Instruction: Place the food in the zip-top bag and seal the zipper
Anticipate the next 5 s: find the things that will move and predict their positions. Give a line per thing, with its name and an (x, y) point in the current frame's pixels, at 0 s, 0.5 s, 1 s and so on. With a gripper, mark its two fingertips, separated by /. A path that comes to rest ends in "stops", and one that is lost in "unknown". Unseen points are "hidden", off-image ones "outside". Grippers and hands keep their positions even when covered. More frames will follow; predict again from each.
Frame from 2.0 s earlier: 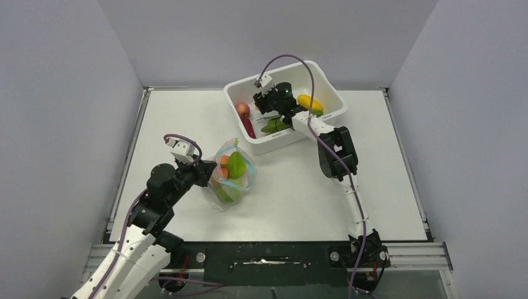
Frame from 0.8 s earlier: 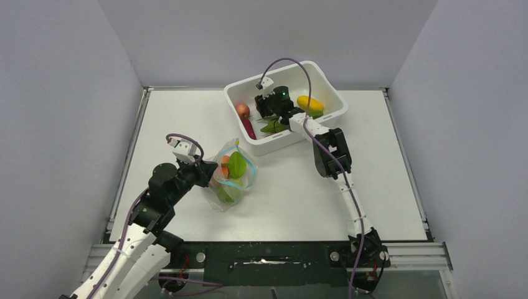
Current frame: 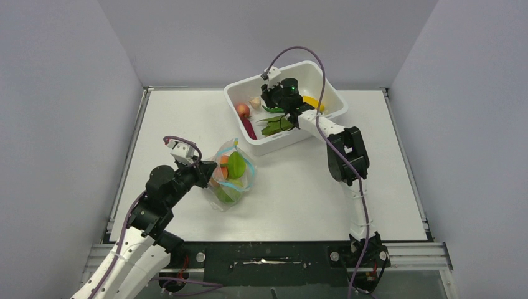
off-white garlic bulb: (256, 102) (254, 107) (254, 107) hidden hidden hidden (257, 98) (265, 98) (266, 108) (255, 130) (240, 154)
robot's right gripper: (262, 95)/(263, 94) (261, 96)/(262, 95) (256, 95)/(265, 89) (251, 104)/(260, 98) (252, 109)/(261, 104) (256, 110)/(261, 107) (256, 103)/(261, 100) (261, 100)/(267, 97) (263, 112)/(269, 108) (253, 136)/(259, 132) (235, 163)/(240, 158)

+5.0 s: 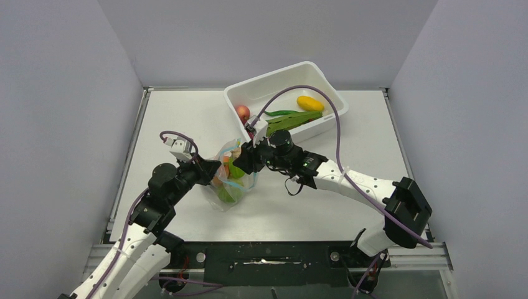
off-white garlic bulb: (240, 154) hidden (243, 180) stops
robot's right gripper: (235, 162)/(241, 157) (233, 171)/(244, 161) (244, 165)/(254, 158) (267, 135)/(279, 129) (266, 110)/(277, 103) (255, 112)/(268, 105) (246, 102)/(260, 98) (243, 108)/(256, 106) (240, 111)/(252, 110) (240, 114)/(250, 114) (241, 112)/(249, 110)

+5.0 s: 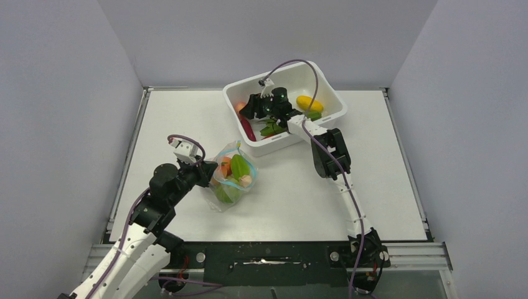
pink-red peach: (242, 108) (247, 107) (250, 101) (258, 107) (253, 120) (247, 143) (240, 158) (235, 167) (234, 170) (234, 171) (235, 175)
robot's right gripper: (242, 111)/(250, 109) (247, 109)/(255, 106) (250, 104)/(258, 100) (258, 110)/(266, 106) (258, 121)/(267, 116) (248, 146)/(257, 138) (240, 165)/(249, 155) (236, 173)/(245, 164) (235, 175)/(248, 163) (236, 169)/(249, 157) (246, 160)/(252, 154)

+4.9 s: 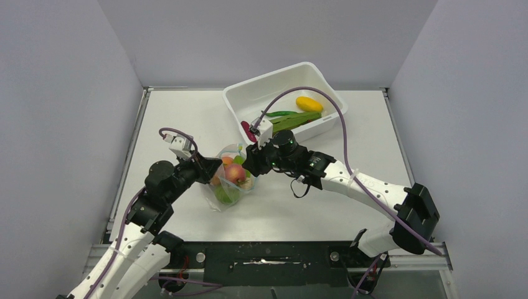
clear zip-top bag with blue zipper: (229, 178) (232, 180) (234, 182) (236, 185) (238, 189) (239, 191) (241, 193) (245, 190) (249, 186) (253, 183) (256, 181)
off-white garlic bulb: (245, 183) (245, 189) (245, 194) (246, 201) (244, 206) (241, 210) (240, 212) (243, 208) (247, 204) (251, 200) (253, 197)
pink-red peach: (235, 173) (235, 178) (235, 182) (238, 187) (238, 190) (238, 192) (238, 193) (241, 190) (244, 186) (246, 183) (248, 181)
robot's left gripper: (221, 159)/(221, 159) (223, 160)/(223, 160) (223, 160)/(223, 160) (226, 162)/(226, 162) (233, 169)/(233, 169) (235, 171)/(235, 171) (224, 161)/(228, 165) (220, 182)/(224, 194) (222, 195)/(224, 206) (227, 190)/(229, 201) (232, 193)/(232, 193)
robot's right gripper: (245, 164)/(251, 158) (245, 160)/(253, 152) (244, 160)/(255, 155) (252, 166)/(261, 150) (266, 186)/(266, 171) (260, 176)/(260, 173) (264, 168)/(264, 168) (272, 162)/(272, 162) stops

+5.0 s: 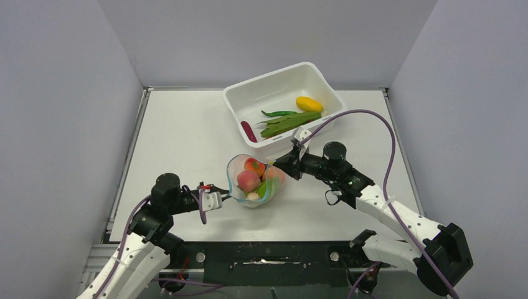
off-white garlic bulb: (253, 197) (248, 196) (242, 196) (238, 195) (238, 196) stops
robot's left gripper: (232, 193)/(232, 194) (215, 170)/(215, 170) (212, 182)/(212, 182) (218, 175)/(223, 186) (246, 161)/(249, 173) (277, 172)/(278, 184) (276, 168)/(277, 174) (276, 175)/(276, 175) (272, 175)/(272, 176) stops
robot's right gripper: (274, 162)/(274, 162) (291, 157)/(291, 157) (288, 166)/(288, 166) (281, 173)/(281, 173) (277, 174)/(277, 174) (276, 173)/(276, 173) (276, 174)/(276, 174) (270, 181)/(272, 174) (269, 179)/(269, 179) (272, 177)/(272, 177) (276, 174)/(276, 174)

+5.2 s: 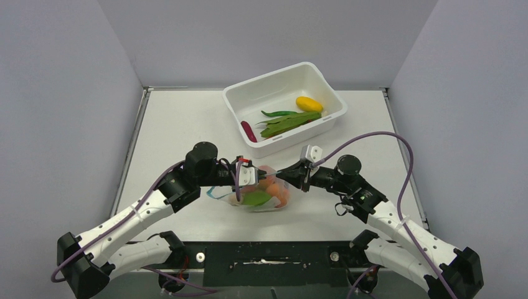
clear zip-top bag with blue zipper: (254, 189) (256, 191) (263, 188) (268, 184) (274, 181) (277, 180) (278, 184) (278, 185) (273, 190) (281, 195) (281, 189)
off-white garlic bulb: (235, 198) (235, 200) (240, 197) (245, 194) (253, 191) (258, 190) (259, 192) (259, 193) (255, 198) (262, 201) (265, 189)
pink-red peach: (247, 183) (246, 183) (249, 179) (251, 177) (256, 175) (261, 174) (262, 177) (262, 178) (258, 183) (266, 189) (268, 183)
robot's left gripper: (266, 175)/(266, 175) (258, 175)/(258, 176) (251, 177)/(251, 178) (246, 178)/(246, 179) (244, 180)/(244, 180) (240, 183)/(240, 183) (239, 184)/(239, 184) (239, 184)/(239, 184) (235, 188)/(235, 188) (238, 195)/(238, 196) (248, 187)/(248, 188)
robot's right gripper: (278, 172)/(278, 172) (283, 167)/(283, 167) (289, 162)/(289, 162) (295, 159)/(295, 159) (303, 156)/(303, 156) (309, 155)/(309, 155) (313, 160)/(313, 160) (314, 161)/(314, 161) (308, 167)/(308, 167) (315, 172)/(315, 172) (318, 164)/(319, 164)

